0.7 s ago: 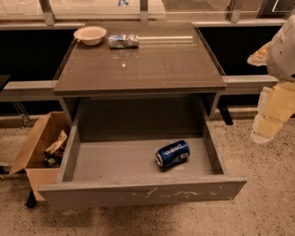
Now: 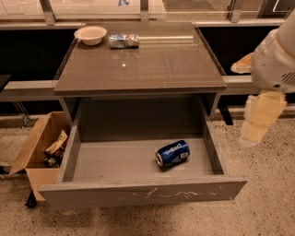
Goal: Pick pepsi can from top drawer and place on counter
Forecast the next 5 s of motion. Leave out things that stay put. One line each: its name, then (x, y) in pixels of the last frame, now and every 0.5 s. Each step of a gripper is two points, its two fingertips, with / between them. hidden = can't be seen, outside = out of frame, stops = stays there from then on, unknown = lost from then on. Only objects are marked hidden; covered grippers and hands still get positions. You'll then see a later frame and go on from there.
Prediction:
blue Pepsi can: (172, 154) (172, 154) (172, 154) (172, 154) (172, 154) (172, 154) (172, 154) (171, 153) (175, 147) (182, 136) (183, 121)
robot gripper with yellow fingers: (231, 69)/(247, 145) (197, 92)/(219, 157) (186, 100)/(210, 161) (180, 103)/(205, 159) (175, 110)/(201, 160) (170, 118)/(196, 163) (166, 126)/(190, 168) (168, 137)/(181, 163) (173, 136)/(181, 157) (182, 126)/(188, 148) (183, 110)/(189, 133)

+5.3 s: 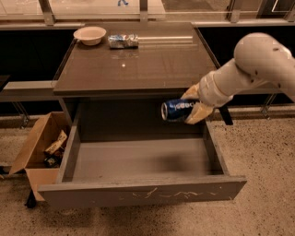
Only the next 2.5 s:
blue Pepsi can: (180, 110) (181, 85) (182, 59) (177, 57) (174, 60) (172, 62)
robot gripper with yellow fingers: (180, 99)/(186, 122) (184, 75)/(185, 98) (188, 51)/(185, 74) (184, 50)/(180, 71) (180, 53)/(176, 74) (179, 55)/(173, 75)

